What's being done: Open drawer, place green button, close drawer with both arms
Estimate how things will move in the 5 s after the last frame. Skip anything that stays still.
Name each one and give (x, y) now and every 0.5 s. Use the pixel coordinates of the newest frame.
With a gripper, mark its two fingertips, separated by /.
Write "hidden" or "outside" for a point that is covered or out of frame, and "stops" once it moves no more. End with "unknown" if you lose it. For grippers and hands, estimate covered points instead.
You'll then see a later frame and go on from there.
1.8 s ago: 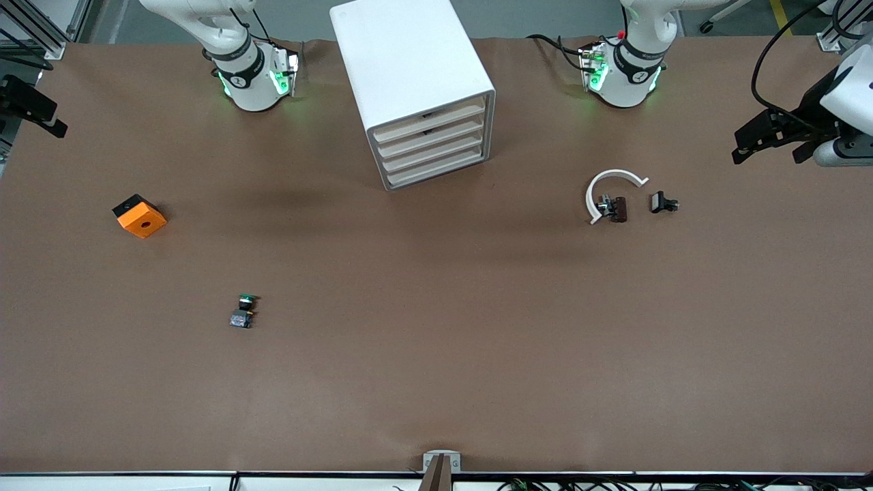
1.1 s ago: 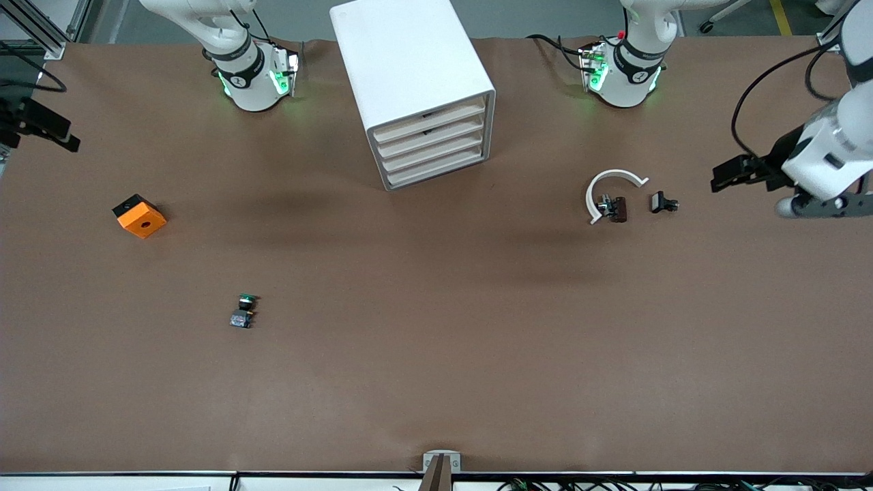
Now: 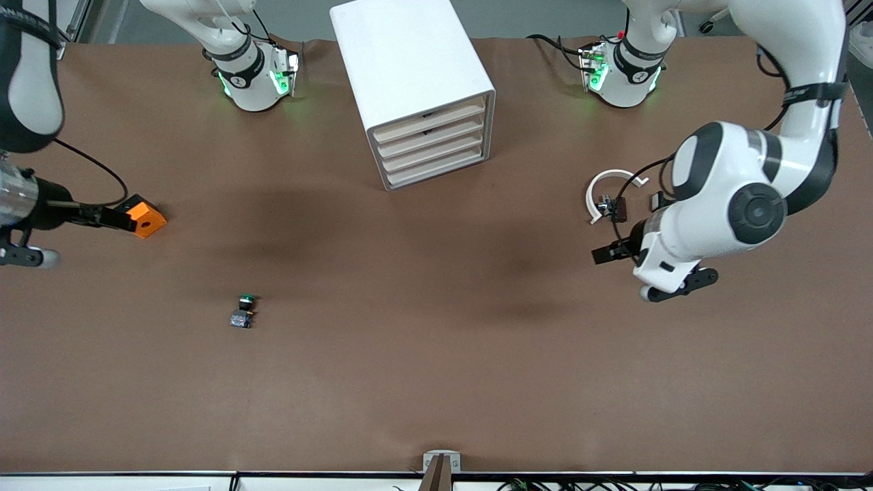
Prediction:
green push button: (244, 311) (244, 311) (244, 311) (244, 311) (244, 311) (244, 311) (244, 311) (244, 311) (265, 299) (289, 281) (300, 268)
robot's left gripper: (599, 256)/(639, 243) (568, 271)/(601, 248) (533, 258)/(562, 230) (514, 256)/(533, 221) (493, 233)/(504, 197) (484, 210)/(489, 180) (476, 191)/(478, 165) (475, 178)/(476, 165) (468, 162)/(469, 150) (465, 151)/(466, 140) (464, 142)/(465, 137)
robot's right gripper: (88, 220)/(133, 226) (139, 254)/(179, 259) (179, 288)/(217, 293) (208, 298)/(243, 302) (216, 306)/(251, 311) (219, 309)/(253, 314) (221, 311)/(253, 317) (233, 315)/(248, 318) (245, 308)/(259, 312) (281, 280)/(295, 288) (291, 269)/(304, 277)

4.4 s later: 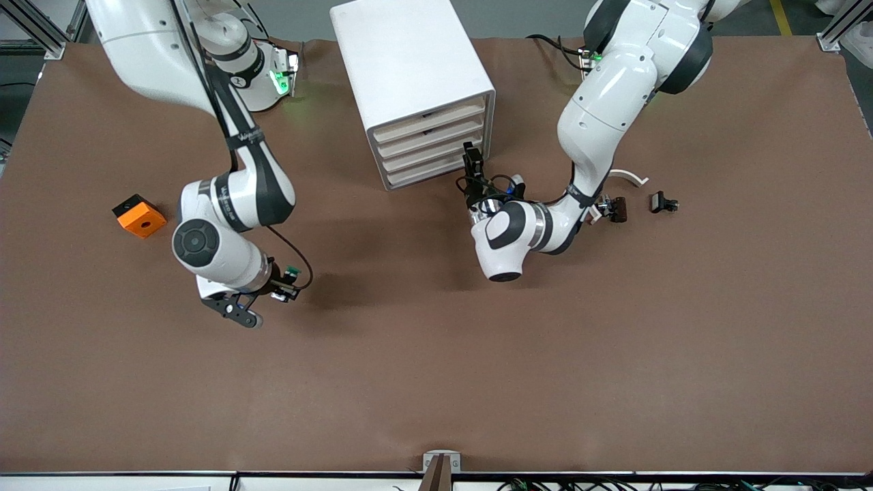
green push button: (286, 284) (300, 269) (297, 267) (293, 262) (297, 258) (323, 247) (373, 218) (419, 188) (444, 175) (451, 176) (452, 177)
white drawer: (426, 135) (426, 135) (427, 138) (434, 150) (441, 164) stops
robot's left gripper: (466, 154)/(466, 142) (464, 141)/(464, 136) (468, 148)/(468, 143) (475, 161)/(475, 157) (487, 185)/(487, 180) (488, 192)/(489, 180) (490, 214)/(502, 188) (498, 227)/(520, 199) (503, 257)/(529, 231) (498, 287)/(526, 263) (488, 298)/(519, 278)
robot's right gripper: (278, 286)/(292, 293) (291, 269)/(305, 277) (289, 266)/(302, 275) (284, 261)/(297, 270) (286, 259)/(299, 269) (305, 251)/(318, 261) (373, 213)/(385, 224) (417, 183)/(428, 194) (435, 174)/(445, 185) (441, 174)/(451, 185) (442, 169)/(459, 189)

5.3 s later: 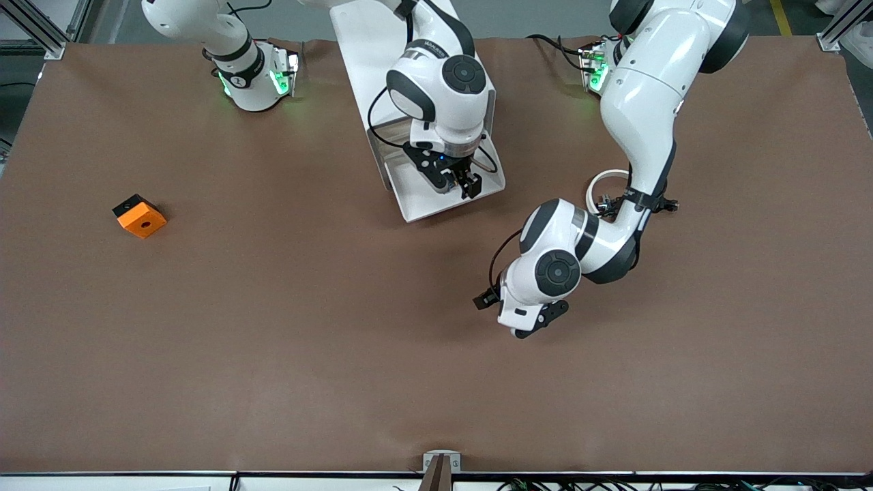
white drawer: (443, 170) (443, 170) (443, 170) (443, 170) (442, 169) (438, 161) (433, 149) (428, 139) stops
robot's left gripper: (483, 298)/(514, 279) (463, 288)/(496, 272) (452, 274)/(485, 258) (441, 247)/(475, 235) (437, 223)/(471, 213) (431, 207)/(464, 198) (424, 196)/(457, 188) (415, 183)/(448, 176) (410, 175)/(443, 167) stops
robot's right gripper: (440, 168)/(464, 194) (358, 203)/(398, 220) (244, 218)/(293, 224) (130, 221)/(181, 219) (68, 210)/(119, 209) (43, 206)/(97, 208) (31, 189)/(88, 192) (6, 149)/(64, 153) (23, 145)/(80, 148) (31, 139)/(87, 142) (33, 144)/(90, 145)

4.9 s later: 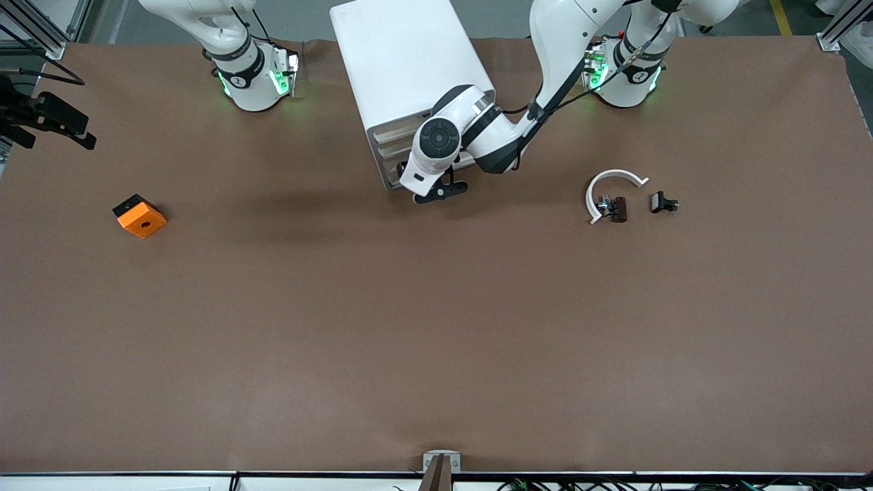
robot's left gripper: (409, 171)/(442, 163) (425, 208)/(458, 195) (457, 242)/(488, 223) (499, 266)/(526, 241) (541, 276)/(570, 251) (585, 257)/(623, 240) (639, 239)/(682, 230) (686, 206)/(732, 202) (705, 192)/(750, 191) (712, 197)/(761, 197) (732, 177)/(787, 178)
robot's right gripper: (35, 143)/(92, 144) (33, 146)/(92, 146) (39, 147)/(98, 146) (39, 146)/(97, 145) (30, 146)/(89, 146) (11, 149)/(72, 150) (3, 147)/(63, 149) (7, 146)/(68, 147) (9, 146)/(71, 147) (18, 139)/(78, 140) (31, 124)/(89, 125)

